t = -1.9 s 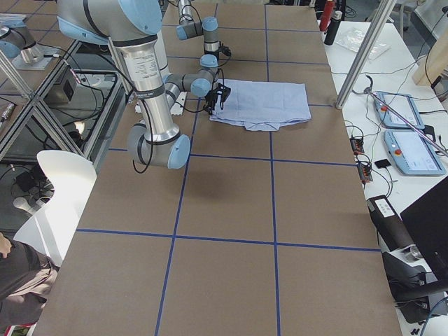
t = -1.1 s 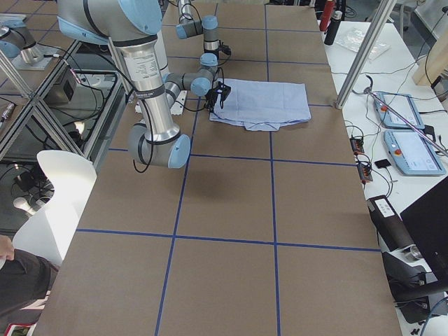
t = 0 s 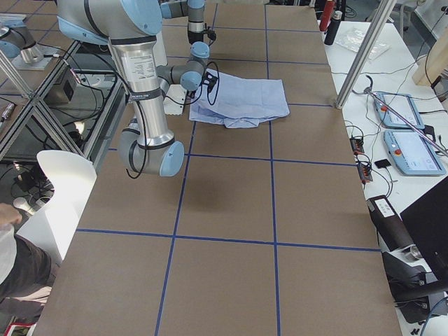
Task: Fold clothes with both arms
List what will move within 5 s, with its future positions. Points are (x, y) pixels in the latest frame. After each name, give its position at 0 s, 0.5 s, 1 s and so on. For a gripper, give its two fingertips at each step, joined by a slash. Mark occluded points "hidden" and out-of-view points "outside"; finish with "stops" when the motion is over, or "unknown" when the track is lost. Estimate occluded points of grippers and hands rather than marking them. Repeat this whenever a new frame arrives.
light blue shirt: (239, 100) (232, 99) (234, 99) (242, 99) (250, 99) (254, 99) stops
robot's left gripper: (194, 67)/(194, 67) (192, 62)/(192, 62) (206, 59)/(207, 59) (233, 59)/(233, 59) (252, 62)/(252, 62) (259, 60)/(259, 60) (270, 67)/(270, 67) (273, 69)/(274, 69) (273, 67)/(275, 69) (276, 58)/(281, 63) (279, 40)/(281, 46)
robot's right gripper: (189, 95)/(189, 96) (192, 92)/(192, 93) (212, 89)/(212, 90) (240, 90)/(240, 90) (259, 95)/(259, 95) (269, 92)/(269, 92) (277, 97)/(277, 97) (279, 98)/(279, 98) (281, 94)/(279, 98) (281, 87)/(277, 99) (288, 94)/(287, 106)

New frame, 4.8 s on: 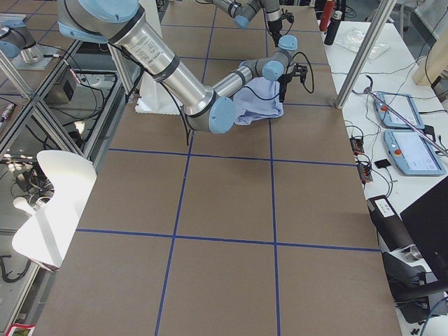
robot's left gripper: (277, 49)/(281, 54) (284, 24)/(284, 31) (280, 2)/(279, 9) outside/(269, 3) outside/(263, 3) outside outside stops
robot's right gripper: (283, 89)/(281, 102) (298, 103)/(300, 116) (301, 132)/(305, 148) (293, 172)/(299, 192) (286, 196)/(291, 218) (265, 214)/(265, 237) (247, 221)/(243, 246) (239, 215)/(233, 240) stops

